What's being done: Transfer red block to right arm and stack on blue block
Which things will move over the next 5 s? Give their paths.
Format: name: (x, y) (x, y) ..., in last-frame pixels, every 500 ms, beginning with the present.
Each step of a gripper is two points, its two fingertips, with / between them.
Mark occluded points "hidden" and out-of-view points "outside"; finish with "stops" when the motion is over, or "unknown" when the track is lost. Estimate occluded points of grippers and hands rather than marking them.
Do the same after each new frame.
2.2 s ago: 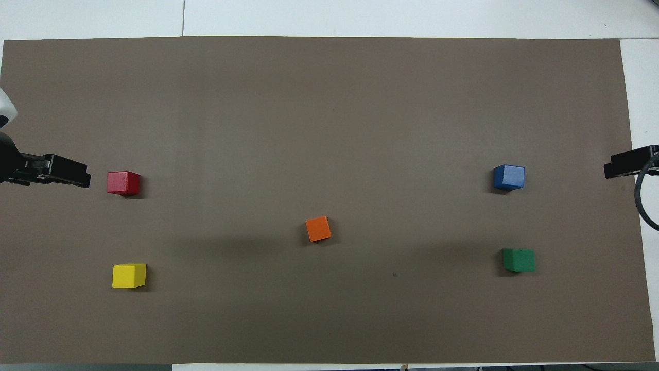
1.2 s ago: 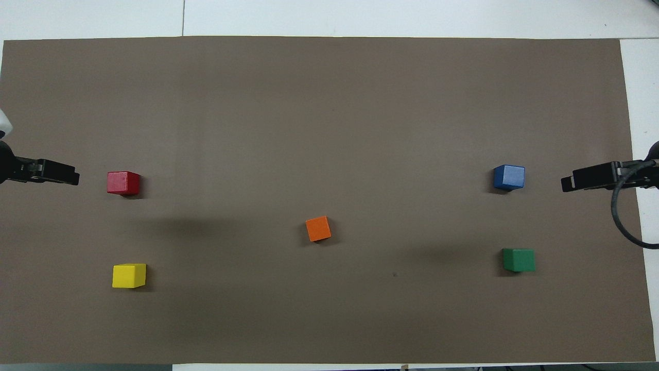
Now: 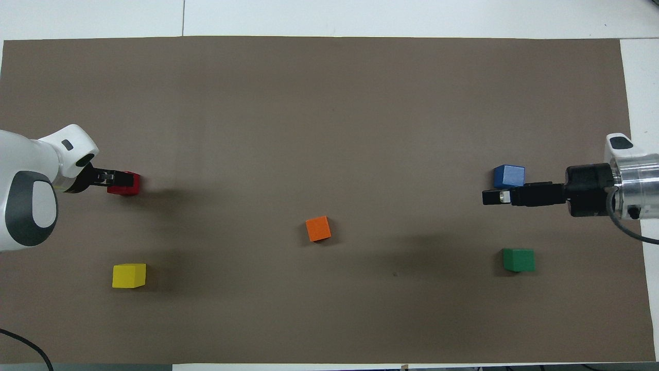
red block: (124, 182) (124, 182) (124, 182) (110, 173) (112, 163) (153, 159) (202, 163) (227, 166) (237, 157) (243, 148) (249, 149)
robot's left gripper: (128, 180)/(90, 178) (133, 181)/(97, 179) (129, 182)/(108, 181) (118, 166)/(96, 170) (106, 150)/(86, 169) (148, 140)/(140, 169) (199, 146)/(196, 178) (225, 147)/(223, 180) (230, 136)/(230, 170) (238, 129)/(238, 165) (244, 131)/(244, 166)
robot's right gripper: (487, 196)/(482, 198) (457, 206)/(472, 206) (427, 198)/(456, 192) (396, 207)/(430, 198) (364, 212)/(402, 201) (344, 204)/(381, 193) (324, 187)/(351, 181) (295, 175)/(318, 171) (271, 181)/(298, 172) (242, 177)/(269, 161) (242, 165)/(271, 145)

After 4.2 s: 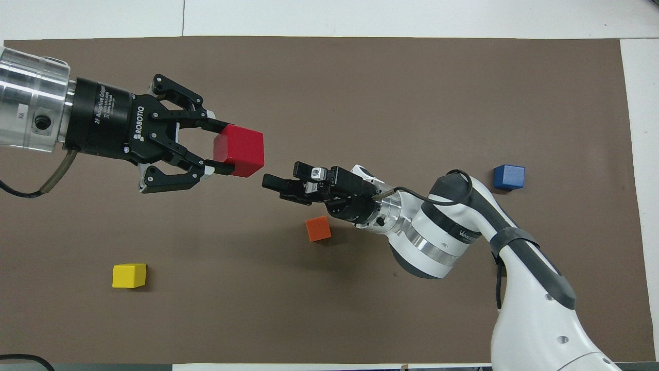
red block: (239, 150) (246, 148) (251, 151) (253, 151) (253, 150) (260, 145) (287, 130) (327, 131) (360, 143) (391, 151) (424, 157)
robot's left gripper: (231, 131)/(231, 166) (238, 128)/(239, 163) (245, 131)/(245, 167) (245, 131)/(246, 167) (244, 130)/(245, 167) (240, 121)/(241, 180) (239, 119)/(239, 183) (194, 125)/(194, 194) (133, 140)/(110, 199) (92, 167)/(36, 188) (89, 181)/(32, 184)
robot's right gripper: (264, 179)/(294, 169) (242, 169)/(270, 151) (242, 166)/(270, 145) (238, 152)/(254, 136) (238, 152)/(253, 136) (240, 148)/(256, 131) (271, 131)/(287, 114) (317, 130)/(324, 118) (355, 144)/(354, 135) (388, 153)/(380, 147) (422, 159)/(408, 156)

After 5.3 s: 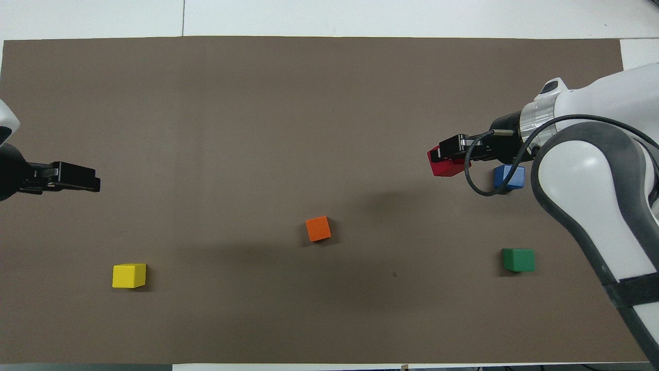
red block: (447, 161) (498, 161) (512, 167) (523, 175) (522, 182) (528, 182) (525, 181) stops
robot's left gripper: (94, 184)/(39, 187) (88, 186)/(32, 189) (87, 176)/(31, 178) (92, 169)/(36, 172) (94, 168)/(37, 170) (101, 170)/(45, 171) (104, 174)/(48, 175) stops
robot's right gripper: (455, 157)/(435, 156) (511, 156)/(485, 155) (522, 162)/(497, 161) (532, 172)/(509, 169) (528, 178)/(506, 178) (534, 178)/(512, 177) (532, 177)/(509, 177) (536, 178)/(507, 177) (543, 176)/(504, 174) (591, 154)/(544, 157) (622, 162)/(570, 163)

